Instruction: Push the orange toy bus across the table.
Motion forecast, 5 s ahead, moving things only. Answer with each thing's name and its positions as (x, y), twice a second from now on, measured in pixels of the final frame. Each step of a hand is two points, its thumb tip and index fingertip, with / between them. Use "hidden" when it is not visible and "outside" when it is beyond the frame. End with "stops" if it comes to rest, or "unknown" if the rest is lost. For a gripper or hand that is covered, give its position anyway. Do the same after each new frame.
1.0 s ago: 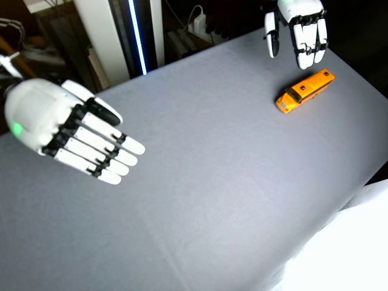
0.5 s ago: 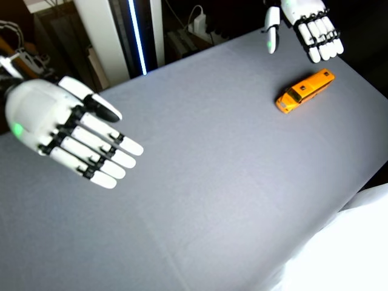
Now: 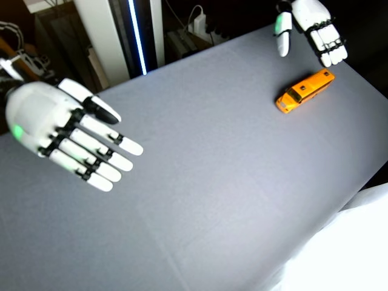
orange toy bus: (305, 91) (305, 91) (305, 91) (304, 92) (303, 93) (296, 100) (290, 102) (281, 107) (272, 111) (256, 116) (240, 117)
right robot hand: (283, 55)/(328, 65) (290, 58)/(329, 67) (283, 61)/(320, 73) (281, 61)/(318, 74) (276, 63)/(314, 76) (274, 68)/(309, 83) (267, 68)/(303, 85) (256, 67)/(291, 88) (247, 71)/(280, 94) (235, 75)/(267, 101) (233, 71)/(267, 97)

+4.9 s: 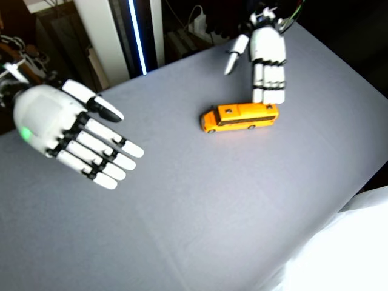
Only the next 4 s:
orange toy bus: (240, 118) (241, 117) (241, 117) (237, 117) (225, 119) (205, 121) (180, 123) (161, 126) (152, 127)
left robot hand: (122, 119)/(142, 155) (122, 119)/(141, 156) (122, 119)/(142, 156) (122, 119)/(142, 155) (122, 120)/(142, 155) (122, 120)/(142, 155) (120, 117)/(139, 151) (117, 106)/(134, 139) (115, 101)/(130, 130)
right robot hand: (227, 73)/(257, 102) (258, 61)/(305, 78) (251, 76)/(286, 98) (244, 82)/(274, 107) (236, 82)/(263, 108) (233, 81)/(260, 109) (248, 73)/(284, 95) (268, 52)/(315, 61) (273, 40)/(324, 41)

